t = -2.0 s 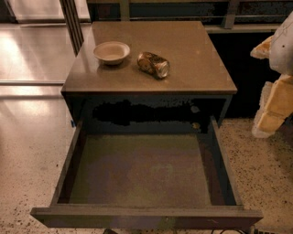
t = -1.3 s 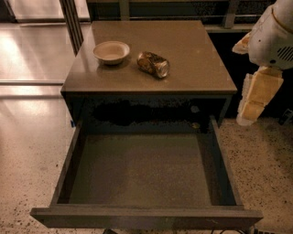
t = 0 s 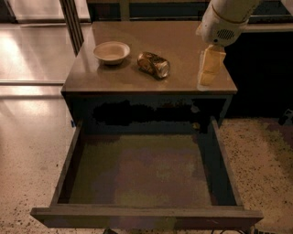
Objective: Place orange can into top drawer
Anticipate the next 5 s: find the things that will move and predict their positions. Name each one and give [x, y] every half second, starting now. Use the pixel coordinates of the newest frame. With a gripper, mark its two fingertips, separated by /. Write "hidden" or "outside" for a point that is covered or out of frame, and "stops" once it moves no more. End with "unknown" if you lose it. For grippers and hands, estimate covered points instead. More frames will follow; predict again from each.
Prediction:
robot gripper with yellow fingers: [202, 88]/[197, 34] [183, 77]/[189, 31] [165, 69]/[177, 30] [163, 71]/[173, 32] [157, 75]/[164, 38] [148, 80]/[156, 44] [139, 86]/[147, 49] [138, 83]/[146, 56] [138, 81]/[146, 58] stops

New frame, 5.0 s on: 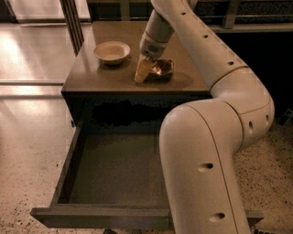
orange can: [157, 69] [160, 64] [161, 57] [159, 66] [158, 69] [160, 81] [160, 105] [156, 135] [155, 160] [154, 161] [153, 163]
robot gripper with yellow fingers: [139, 80]/[146, 60] [140, 76]/[147, 55] [140, 68]/[146, 47] [135, 79]/[142, 55] [133, 83]/[140, 58] [135, 94]/[141, 70] [132, 117]/[140, 93] [130, 146]/[137, 124] [131, 170]/[138, 149] [130, 170]/[137, 150] [130, 170]/[137, 153]

